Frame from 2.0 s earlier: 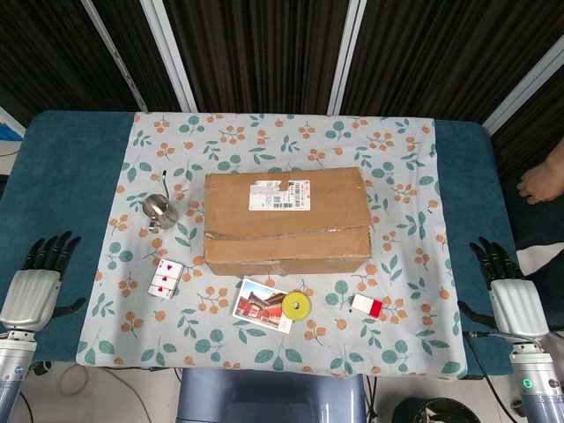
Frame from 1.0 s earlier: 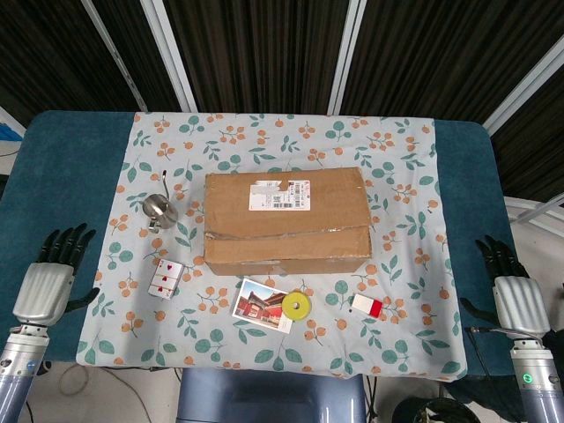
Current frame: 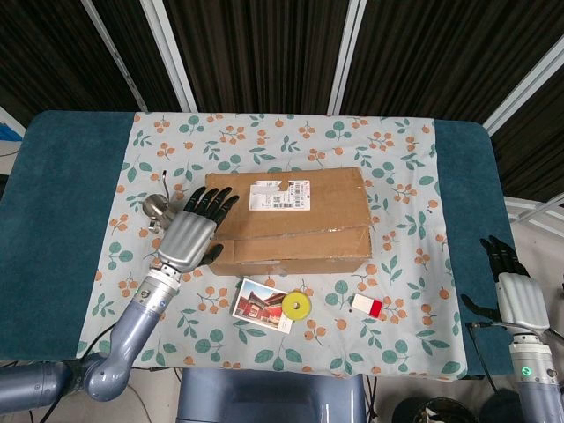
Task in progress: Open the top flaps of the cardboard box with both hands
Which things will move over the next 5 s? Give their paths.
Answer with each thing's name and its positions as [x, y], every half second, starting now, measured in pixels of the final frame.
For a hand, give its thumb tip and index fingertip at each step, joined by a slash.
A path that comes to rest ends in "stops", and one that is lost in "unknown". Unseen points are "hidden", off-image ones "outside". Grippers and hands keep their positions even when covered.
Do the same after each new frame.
brown cardboard box: [287, 221] [287, 221] [287, 216] [287, 198] [287, 217] stops
left robot hand: [221, 246]/[238, 197] [227, 234]/[244, 180] [231, 176]/[250, 126] [220, 136]/[235, 87] [207, 152]/[216, 94] [132, 213]/[129, 153] [80, 262]/[68, 204] [74, 271]/[60, 215] stops
right robot hand: [463, 295]/[481, 239] [463, 296]/[482, 240] [464, 297]/[486, 241] [468, 298]/[490, 243] [472, 295]/[494, 240] [455, 269]/[474, 212] [410, 210]/[396, 169] [357, 188]/[336, 162] [327, 184]/[311, 174] [334, 187]/[320, 180] [333, 188]/[323, 181]

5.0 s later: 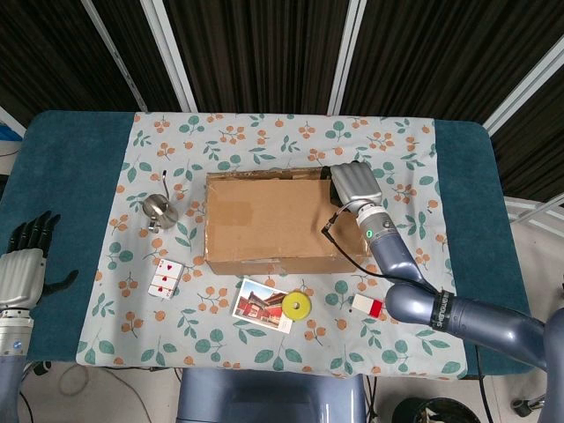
brown cardboard box: [287, 221] [287, 221] [287, 221] [287, 222] [287, 222] [287, 234] [287, 241] stops
left robot hand: [76, 271]/[59, 216] [78, 271]/[62, 216] [80, 272]/[63, 216] [80, 272]/[63, 216] [81, 272]/[64, 216] [80, 271]/[64, 215] [88, 267]/[77, 210] [137, 246]/[150, 197] [219, 227]/[251, 197] [278, 230]/[305, 213] [289, 238]/[311, 227]
right robot hand: [333, 188]/[323, 181] [323, 188]/[310, 179] [316, 191]/[301, 185] [305, 201]/[287, 201] [295, 238]/[281, 234] [319, 254]/[306, 252] [378, 236]/[373, 199] [452, 251]/[459, 204] [466, 259]/[475, 215] stops

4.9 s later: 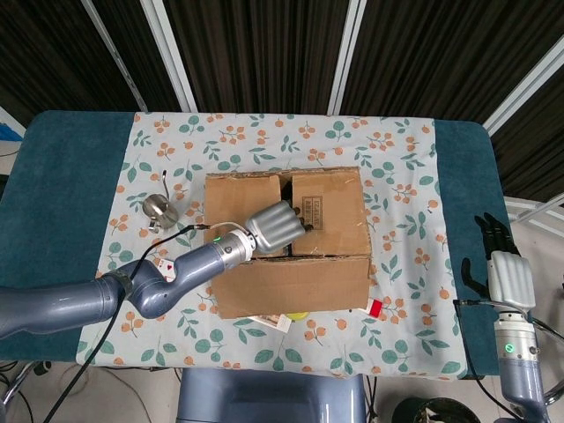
brown cardboard box: [287, 241] [282, 243] [282, 243] [282, 242] [279, 242] [266, 241] stops
left robot hand: [289, 238]/[311, 227] [287, 238]/[308, 227] [281, 235]/[305, 221] [256, 232]/[280, 217] [204, 231]/[232, 209] [130, 244]/[158, 217] [88, 248]/[99, 190] [64, 263]/[53, 210] [64, 265]/[50, 213] stops
right robot hand: [465, 259]/[475, 217] [465, 258]/[475, 216] [467, 258]/[477, 215] [469, 256]/[480, 214] [469, 256]/[480, 213] [467, 257]/[478, 215] [464, 251]/[471, 208] [402, 223]/[388, 183] [315, 232]/[287, 209] [266, 247]/[241, 230] [280, 236]/[263, 219]

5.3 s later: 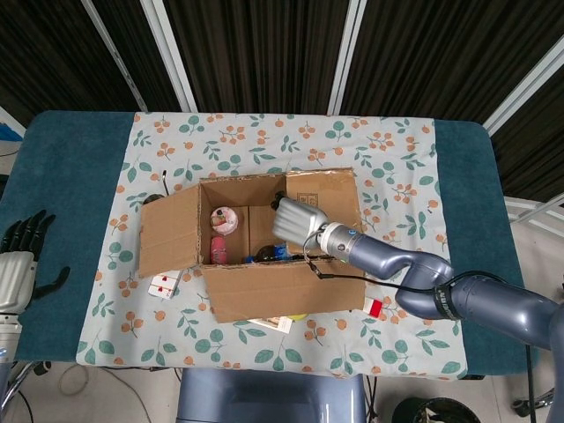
brown cardboard box: [271, 242] [271, 241] [283, 239] [284, 240] [287, 241] [287, 241] [290, 239] [293, 238] [305, 236] [296, 238] [294, 239]
cola bottle with blue label: [279, 255] [280, 253] [293, 248] [295, 249] stops
round pink toy cake: [224, 220] [224, 220] [234, 218] [240, 218] stops
small pink bottle: [219, 252] [219, 252] [230, 249] [232, 249] [234, 249] stops
left robot hand: [68, 268]/[55, 215] [67, 268]/[54, 215] [69, 268]/[55, 216] [69, 269]/[55, 216] [69, 269]/[55, 217] [70, 270]/[56, 217] [70, 270]/[58, 218] [70, 270]/[58, 218] [70, 270]/[58, 219] [73, 272]/[61, 220] [66, 288]/[57, 229]
right robot hand: [289, 230]/[277, 213] [298, 226]/[283, 205] [319, 211]/[303, 181] [316, 213]/[301, 182] [328, 210]/[313, 188] [340, 205]/[326, 184] [371, 200]/[357, 176] [388, 199]/[374, 176] [414, 203]/[394, 182] [434, 213]/[411, 186] [446, 260]/[432, 207]

